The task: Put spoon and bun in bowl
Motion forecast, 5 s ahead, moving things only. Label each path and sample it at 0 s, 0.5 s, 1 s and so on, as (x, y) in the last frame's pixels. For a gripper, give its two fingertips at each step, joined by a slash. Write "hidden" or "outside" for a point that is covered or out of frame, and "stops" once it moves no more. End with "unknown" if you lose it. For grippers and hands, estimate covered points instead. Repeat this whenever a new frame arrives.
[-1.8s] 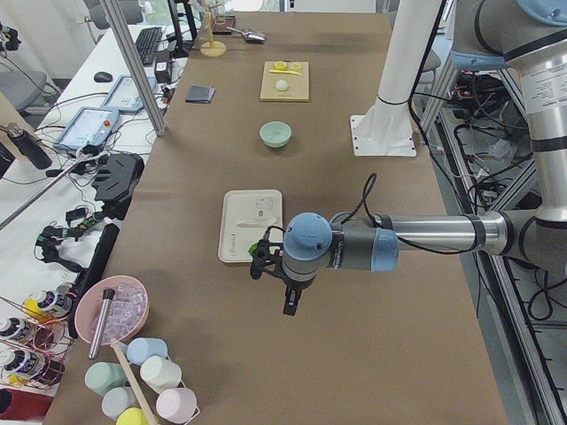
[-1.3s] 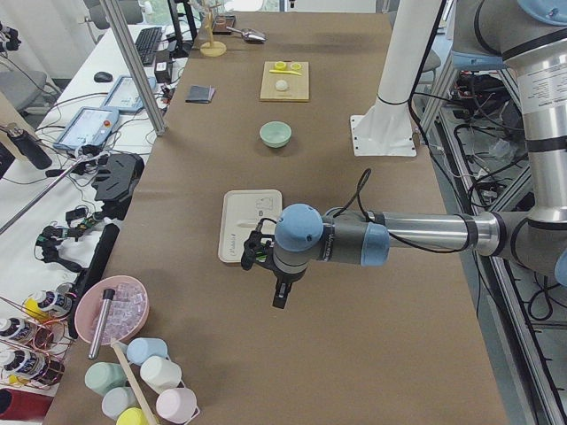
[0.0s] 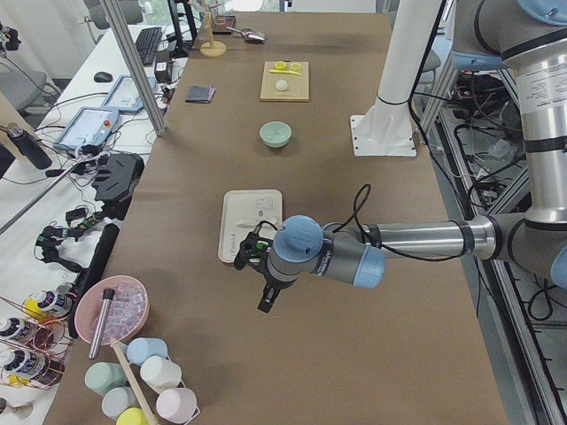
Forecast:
white spoon: (258, 223) (258, 223) (258, 223) (258, 223) hidden hidden (258, 223) (258, 220) (258, 217) (258, 212) (255, 170)
robot's left gripper: (265, 303)/(279, 273) (268, 309)/(282, 278) (269, 311)/(282, 280) (259, 300)/(270, 268) (230, 251)/(237, 223) (237, 225)/(240, 203) (246, 221)/(248, 202) (245, 228)/(248, 212) (247, 224)/(247, 218) (246, 215)/(246, 212) (242, 172)/(242, 169)
robot's right gripper: (290, 7)/(287, 1) (290, 9)/(287, 3) (289, 10)/(286, 4) (289, 10)/(285, 6) (277, 17)/(274, 14) (267, 31)/(266, 28) (265, 47)/(264, 42) (264, 52)/(262, 47) (264, 53)/(262, 48) (264, 55)/(262, 50) (264, 63)/(263, 57)

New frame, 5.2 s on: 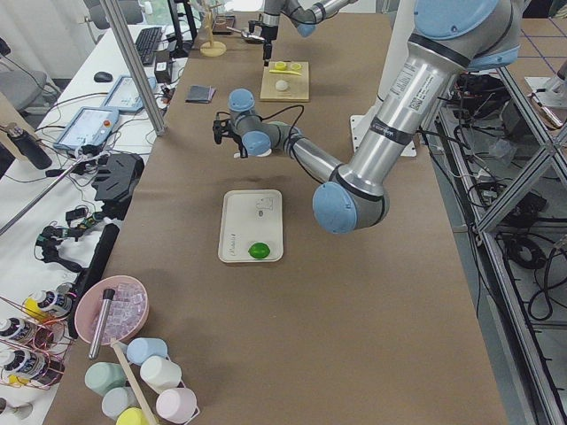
white spoon: (253, 154) (259, 147) (265, 140) (269, 134) stops
white round bun: (282, 85) (282, 85) (282, 85) (282, 85) (282, 85) (282, 85) (280, 96) (276, 112) (273, 124) (277, 128) (281, 131)
robot's left gripper: (244, 158)/(243, 155) (249, 138)/(249, 135) (254, 134)/(254, 131) (257, 135)/(257, 123) (258, 136)/(257, 118) (256, 134)/(255, 116) (235, 151)/(234, 129) (222, 198)/(224, 173) (222, 210)/(223, 184) (221, 214)/(223, 189) (227, 230)/(234, 205)
robot's right gripper: (266, 67)/(264, 61) (272, 77)/(270, 70) (277, 81)/(274, 74) (279, 84)/(277, 77) (281, 86)/(279, 82) (280, 86)/(280, 85) (272, 91)/(272, 90) (275, 110)/(275, 109) (271, 120)/(271, 119) (275, 114)/(276, 108) (268, 79)/(267, 71)

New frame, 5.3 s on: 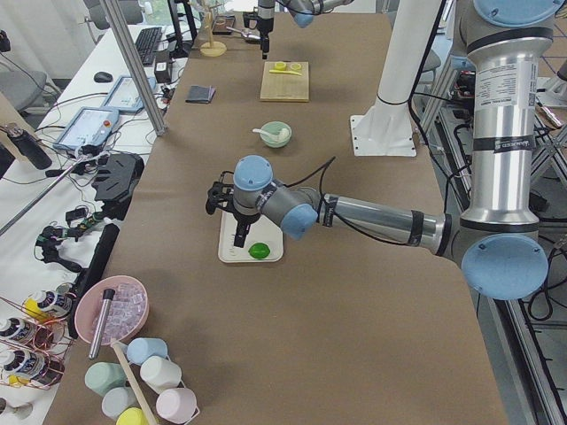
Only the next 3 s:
robot's left gripper: (246, 247)/(254, 221) (258, 262)/(266, 233) (258, 274)/(265, 245) (251, 289)/(259, 260) (246, 301)/(255, 272) stops
robot's right gripper: (264, 51)/(261, 43) (268, 21)/(265, 14) (273, 17)/(269, 9) stops

